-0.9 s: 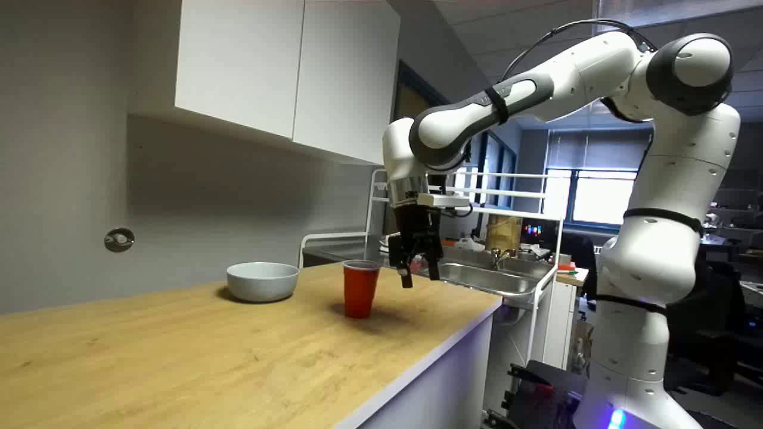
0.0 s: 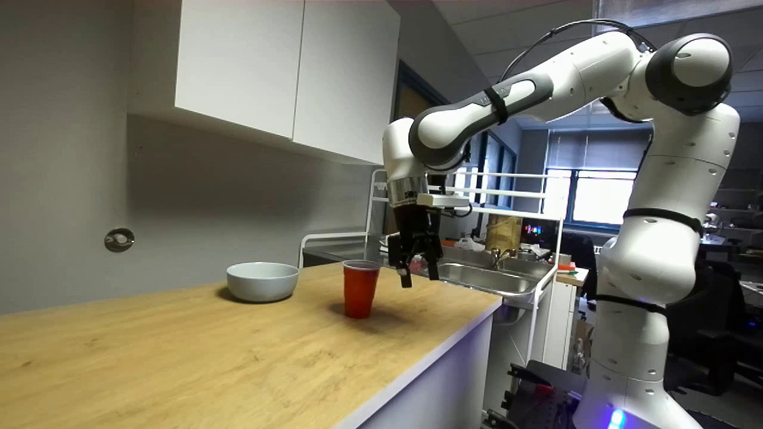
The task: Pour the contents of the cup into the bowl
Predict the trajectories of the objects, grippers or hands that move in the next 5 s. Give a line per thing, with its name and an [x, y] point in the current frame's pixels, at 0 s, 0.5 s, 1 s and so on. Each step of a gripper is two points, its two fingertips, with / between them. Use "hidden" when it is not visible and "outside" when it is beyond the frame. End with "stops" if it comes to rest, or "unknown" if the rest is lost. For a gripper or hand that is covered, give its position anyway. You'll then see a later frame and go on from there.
red plastic cup: [360, 288] [360, 288] [360, 288] [360, 288] [361, 288] [362, 287] [359, 279] [345, 262] [331, 249] [315, 247] [307, 245]
gripper: [433, 279]/[408, 286] [418, 271]/[391, 276] [402, 252]/[374, 255] [401, 263]/[372, 266] [390, 286]/[372, 290] [377, 285]/[375, 286] [377, 280]/[376, 280] [362, 259]/[360, 259] [349, 246]/[348, 246] [331, 244]/[330, 245] [323, 241]/[321, 242]

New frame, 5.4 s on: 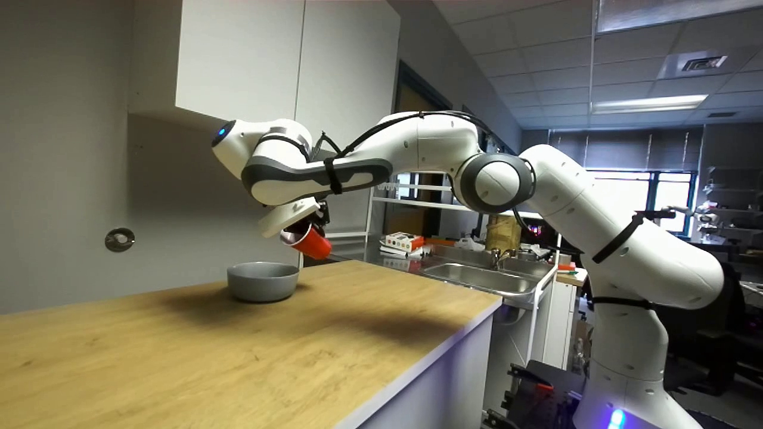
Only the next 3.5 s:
red plastic cup: [308, 241] [306, 239] [305, 237] hidden [296, 217] [294, 211] [292, 204] [291, 200]
gripper: [324, 233]/[322, 234] [323, 229]/[322, 230] [315, 228]/[313, 229] [309, 219]/[307, 220] [304, 205]/[302, 206] [302, 195]/[301, 196] [301, 188]/[299, 189] [300, 184]/[298, 185]

